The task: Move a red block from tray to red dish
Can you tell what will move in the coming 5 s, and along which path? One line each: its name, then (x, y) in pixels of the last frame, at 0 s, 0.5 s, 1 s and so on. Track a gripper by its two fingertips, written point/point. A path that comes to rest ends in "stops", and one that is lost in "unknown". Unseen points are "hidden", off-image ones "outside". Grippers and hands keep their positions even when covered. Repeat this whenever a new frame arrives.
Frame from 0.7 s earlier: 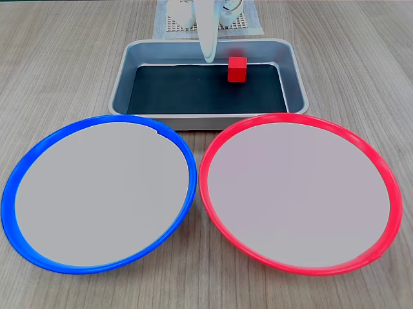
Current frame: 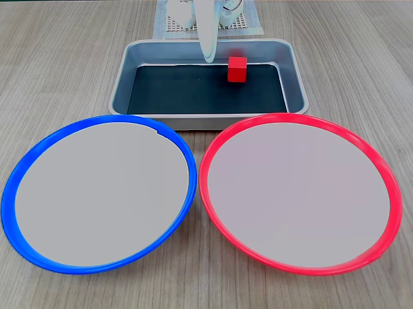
red block: (237, 70) (237, 70) (237, 70) (237, 70) (232, 70) (226, 70) (250, 53) (261, 147) (273, 195) (286, 213) (288, 216)
white robot gripper: (210, 62)/(208, 57) (210, 62)/(208, 57) (202, 28)/(207, 20) (207, 23)/(243, 25) (210, 47)/(246, 50) (212, 75)/(238, 75) (236, 59)/(266, 60) (242, 128)/(288, 127) outside outside (202, 56)/(199, 51)

